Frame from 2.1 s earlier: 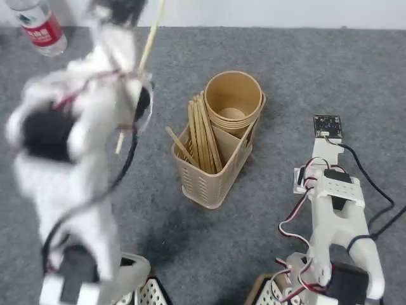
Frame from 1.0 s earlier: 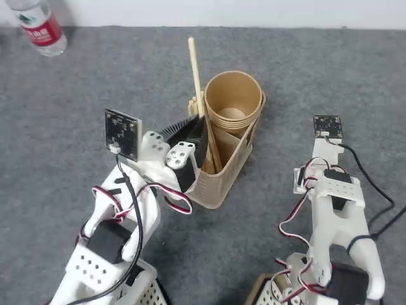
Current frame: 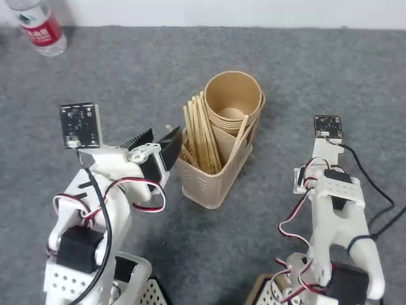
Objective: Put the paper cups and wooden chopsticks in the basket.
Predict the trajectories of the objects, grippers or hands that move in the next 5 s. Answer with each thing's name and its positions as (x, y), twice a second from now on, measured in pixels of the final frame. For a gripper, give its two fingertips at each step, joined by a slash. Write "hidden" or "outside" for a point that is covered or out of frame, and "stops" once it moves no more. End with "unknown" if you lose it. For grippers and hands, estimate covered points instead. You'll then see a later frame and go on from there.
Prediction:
wooden chopstick: (231, 154) (231, 154) (231, 155) (212, 138) (192, 120) (179, 118) (170, 126) (168, 127) stops
beige plastic basket: (218, 149) (218, 149) (218, 150) (200, 135) (182, 120) (169, 118) (159, 125) (156, 126) stops
stack of brown paper cups: (233, 108) (233, 108) (233, 109) (212, 94) (191, 78) (175, 76) (162, 83) stops
left gripper: (152, 129)/(180, 126) (156, 146)/(185, 145) (178, 150)/(206, 151) (161, 134)/(180, 135) (144, 118)/(155, 119) (130, 115)/(145, 115) (117, 120)/(144, 119) (108, 136)/(131, 135) (100, 154)/(115, 153) (96, 172)/(104, 171) (108, 187)/(114, 185)
right gripper: (308, 173)/(315, 173) (308, 173)/(315, 173) (308, 173)/(315, 173) (308, 173)/(315, 173) (308, 173)/(315, 173) (308, 173)/(315, 173) (308, 173)/(315, 173) (308, 173)/(315, 174) (308, 174)/(315, 174) (303, 166)/(310, 166) (276, 124)/(284, 122)

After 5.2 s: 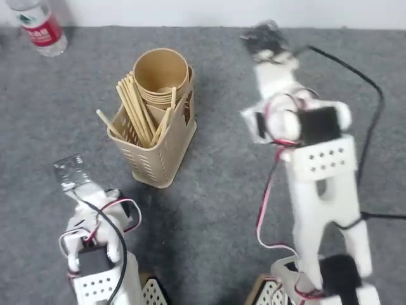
wooden chopstick: (166, 127) (166, 127) (167, 127) (168, 127) (167, 126) (169, 127) (170, 127) (167, 125) (160, 125) stops
beige plastic basket: (155, 126) (155, 126) (156, 126) (157, 126) (156, 124) (157, 125) (158, 123) (157, 119) (155, 117) stops
stack of brown paper cups: (162, 85) (162, 85) (163, 86) (163, 85) (162, 83) (166, 85) (173, 86) (177, 84) (174, 79) stops
right gripper: (265, 107)/(274, 104) (190, 70)/(209, 62) (180, 79)/(195, 69) (183, 75)/(194, 68) (184, 73)/(192, 67) (189, 75)/(197, 70) (196, 77)/(204, 73) (201, 77)/(209, 75) (197, 72)/(207, 70) (193, 73)/(205, 70) (193, 77)/(201, 74)

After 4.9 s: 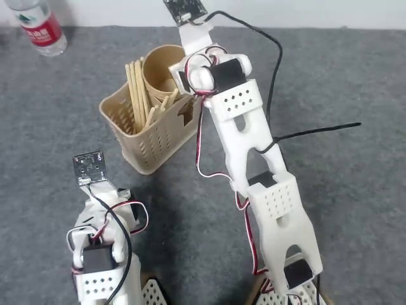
wooden chopstick: (158, 121) (160, 128) (188, 119) (211, 117) (221, 118) (223, 117) stops
beige plastic basket: (152, 116) (157, 118) (189, 106) (216, 105) (228, 107) (231, 108) (234, 109) stops
stack of brown paper cups: (169, 79) (179, 85) (211, 77) (241, 82) (254, 88) (257, 88) (260, 89) stops
left gripper: (119, 191)/(124, 190) (119, 191)/(124, 190) (119, 191)/(124, 190) (119, 191)/(124, 190) (119, 191)/(124, 190) (119, 191)/(124, 190) (119, 191)/(124, 190) (119, 190)/(125, 189) (124, 187)/(134, 185) (128, 182)/(137, 181) (129, 181)/(136, 180)
right gripper: (191, 77)/(199, 74) (203, 79)/(211, 77) (236, 74)/(243, 73) (264, 79)/(271, 80) (281, 78)/(291, 80) (293, 69)/(306, 72) (304, 60)/(321, 64) (318, 99)/(334, 102) (318, 146)/(329, 148) (306, 163)/(313, 165) (299, 170)/(305, 170)

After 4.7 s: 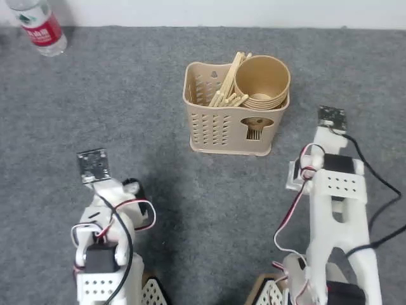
left gripper: (128, 180)/(134, 179) (129, 182)/(136, 181) (131, 183)/(138, 183) (129, 194)/(136, 193) (127, 207)/(133, 207) stops
right gripper: (301, 166)/(308, 168) (297, 172)/(303, 172) (292, 177)/(299, 176) (289, 189)/(296, 189) (285, 203)/(292, 203) (300, 210)/(306, 210) (294, 215)/(301, 215) (266, 214)/(272, 212) (264, 214)/(270, 212) (264, 215)/(270, 213) (272, 213)/(278, 212)

